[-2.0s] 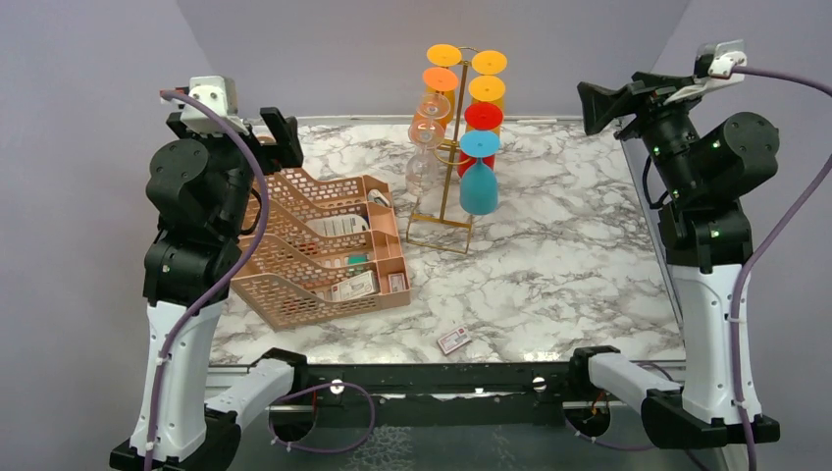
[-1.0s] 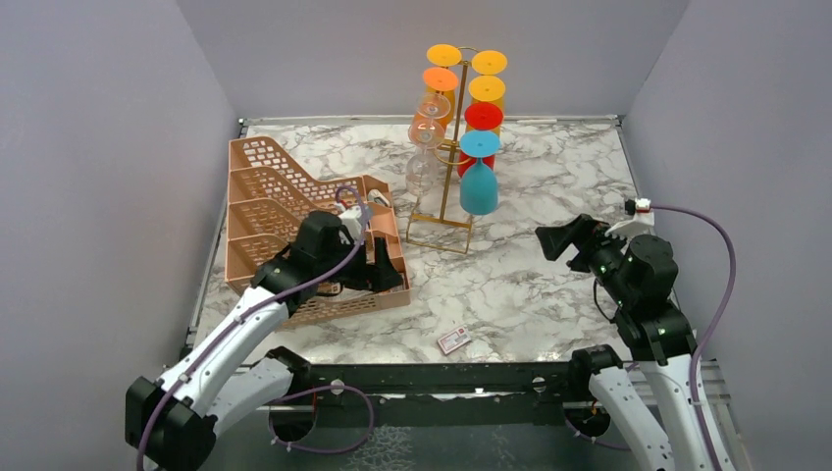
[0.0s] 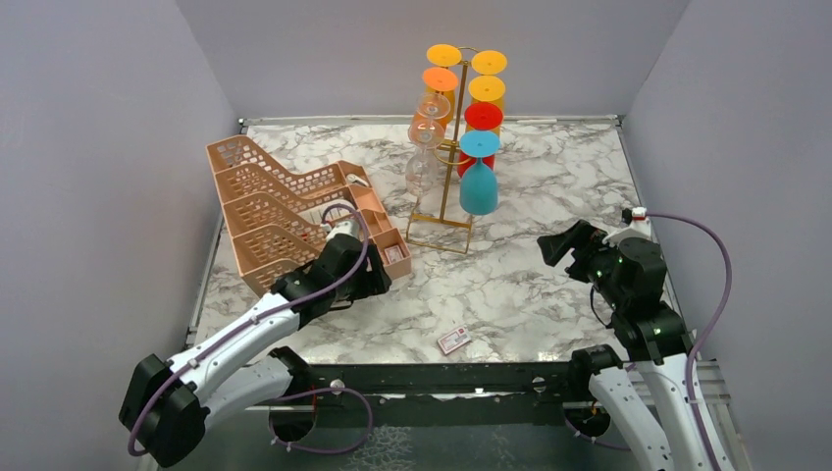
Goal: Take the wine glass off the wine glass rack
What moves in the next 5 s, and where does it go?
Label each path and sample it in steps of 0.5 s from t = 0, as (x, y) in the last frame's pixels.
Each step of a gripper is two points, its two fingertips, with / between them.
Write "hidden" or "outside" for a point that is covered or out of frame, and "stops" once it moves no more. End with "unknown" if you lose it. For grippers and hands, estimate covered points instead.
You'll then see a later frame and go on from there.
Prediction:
peach plastic desk organizer: (302, 230) (302, 230) (302, 230) (300, 226) (299, 225) (293, 224) (265, 217) (257, 217) (253, 216) (245, 215) (244, 215)
robot's left gripper: (362, 285)/(390, 280) (381, 254)/(408, 253) (392, 246)/(419, 243) (343, 265)/(372, 257) (365, 237)/(392, 231) (373, 256)/(398, 251) (334, 261)/(361, 252) (353, 220)/(380, 216) (354, 238)/(379, 234) (339, 236)/(364, 230) (338, 216)/(368, 211)
robot's right gripper: (542, 237)/(573, 250) (540, 238)/(571, 252) (539, 240)/(571, 254) (538, 241)/(570, 254) (538, 241)/(570, 255) (537, 242)/(569, 255) (536, 243)/(568, 256) (534, 244)/(566, 258) (522, 238)/(553, 248) (501, 256)/(526, 266) (515, 182)/(542, 192)

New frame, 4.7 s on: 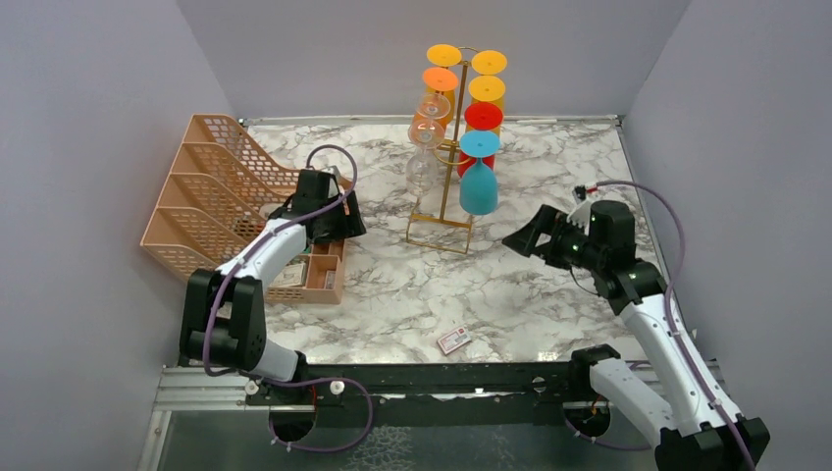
blue wine glass: (478, 174) (478, 174) (478, 174) (478, 172) (481, 167) (483, 162) (486, 159) (493, 156) (495, 155) (499, 156) (513, 162)
robot's left gripper: (340, 234)/(365, 229) (334, 216)/(367, 213) (338, 213)/(369, 212) (339, 212)/(370, 211) (339, 212)/(370, 211) (341, 214)/(371, 211) (344, 216)/(373, 212) (345, 216)/(374, 212) (344, 215)/(373, 212) (349, 210)/(377, 209) (371, 204)/(392, 213)
robot's right gripper: (505, 239)/(532, 249) (509, 160)/(531, 171) (492, 149)/(501, 160) (492, 144)/(494, 148) (493, 142)/(494, 144) (494, 142)/(495, 143) (498, 140)/(498, 141) (507, 136)/(507, 137) (509, 137)/(509, 137) (509, 138)/(509, 139) (517, 137)/(518, 138)

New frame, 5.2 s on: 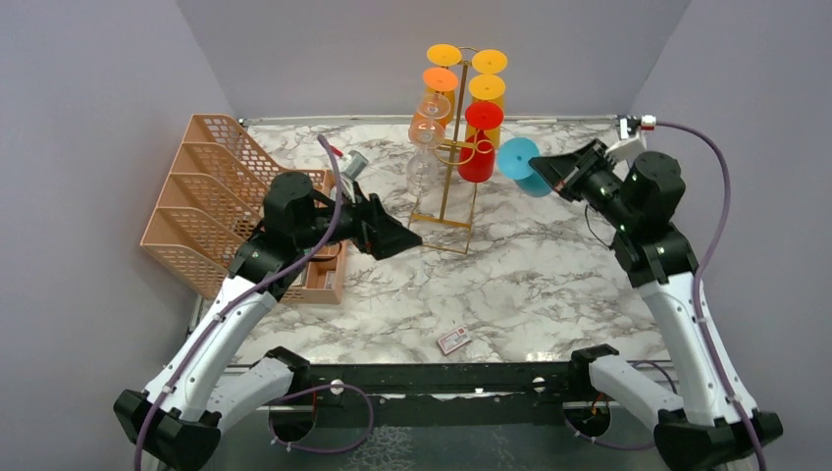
blue wine glass: (524, 167) (504, 217) (488, 250) (481, 251) (478, 257) (475, 277) (469, 290) (476, 283) (489, 266) (502, 249) (552, 223)
robot's left gripper: (403, 223)/(421, 237) (447, 264)/(466, 275) (470, 268)/(484, 271) (483, 270)/(484, 270) (481, 283)/(481, 283) (459, 320)/(459, 320) (442, 333)/(442, 333) (440, 333)/(440, 333) (438, 319)/(436, 330) (437, 289)/(436, 334) (424, 263)/(443, 297)
robot's right gripper: (533, 159)/(533, 159) (514, 238)/(514, 238) (499, 254)/(499, 253) (496, 254)/(496, 253) (497, 246)/(508, 236) (518, 219)/(544, 217) (482, 247)/(492, 247) (482, 266)/(482, 266) (483, 269)/(483, 269) (491, 245)/(491, 245) (555, 205)/(556, 205)

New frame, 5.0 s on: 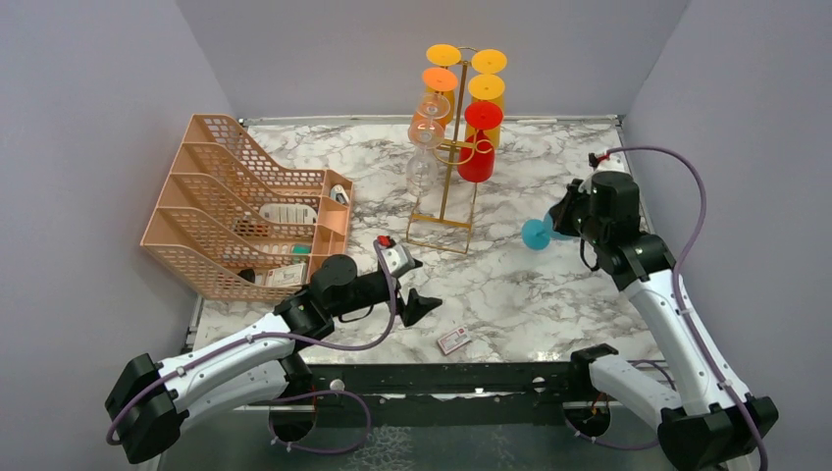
blue wine glass: (553, 225) (539, 190) (528, 199) stops
robot's left gripper: (425, 265)/(443, 300) (408, 253)/(435, 275) (399, 256)/(428, 272) (399, 257)/(429, 272) (393, 250)/(425, 263) (378, 246)/(414, 254) (373, 248)/(409, 254) (371, 247)/(408, 253) (375, 247)/(411, 254) stops
robot's right gripper: (552, 210)/(553, 210) (535, 172)/(536, 172) (517, 185)/(519, 185) (510, 185)/(527, 184) (497, 232)/(511, 231) (467, 327)/(480, 326) (451, 348)/(463, 345) (467, 259)/(492, 255) (534, 159)/(562, 168) (498, 123)/(512, 134) (495, 108)/(500, 114)

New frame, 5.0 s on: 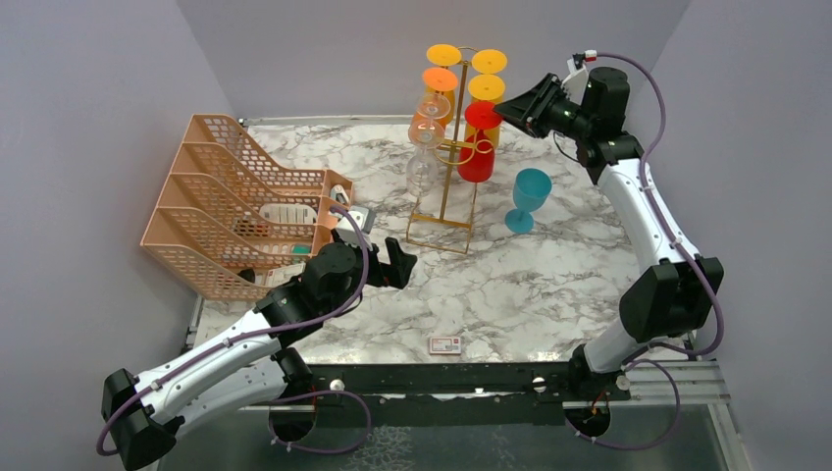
red wine glass: (480, 143) (482, 139) (486, 135) (492, 131) (502, 130) (516, 144) (519, 223) (510, 283) (500, 288) (492, 267) (485, 254)
robot's left gripper: (379, 247)/(415, 256) (379, 248)/(415, 256) (378, 249)/(414, 258) (378, 250)/(414, 258) (379, 250)/(415, 258) (386, 256)/(420, 262) (386, 271)/(413, 273) (398, 277)/(421, 280) (442, 279)/(457, 286) (473, 272)/(482, 279) (482, 265)/(484, 267)
robot's right gripper: (495, 109)/(499, 114) (496, 111)/(496, 112) (498, 109)/(498, 109) (504, 103)/(504, 103) (514, 102)/(514, 103) (526, 116)/(527, 117) (536, 215)/(537, 215) (522, 269)/(522, 269) (509, 276)/(510, 276) (503, 247)/(503, 247) (496, 245)/(496, 245)

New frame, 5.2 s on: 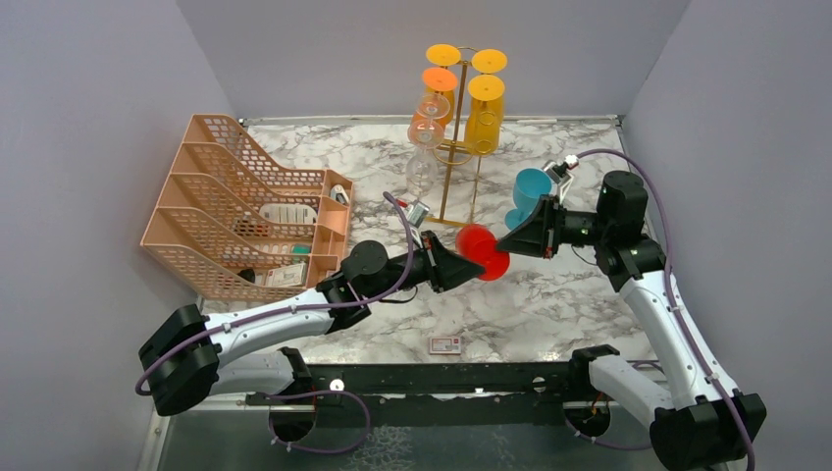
red wine glass: (482, 252) (478, 259) (466, 274) (472, 281) (473, 272) (475, 279) (473, 279) (472, 276) (482, 266) (518, 251) (551, 243)
robot's left gripper: (485, 267)/(485, 267) (477, 287)/(477, 287) (450, 319)/(450, 319) (448, 332)/(448, 332) (451, 318)/(451, 318) (444, 320)/(444, 320) (436, 318)/(436, 318) (430, 298)/(430, 318) (414, 269)/(427, 312) (374, 252)/(407, 275) (350, 245)/(389, 261)
robot's right gripper: (496, 246)/(496, 245) (495, 233)/(501, 229) (495, 228)/(504, 226) (494, 232)/(504, 229) (487, 239)/(490, 239) (482, 250)/(482, 249) (475, 255)/(475, 255) (476, 254)/(476, 254) (476, 245)/(476, 245) (516, 233)/(516, 233) (557, 225)/(558, 225)

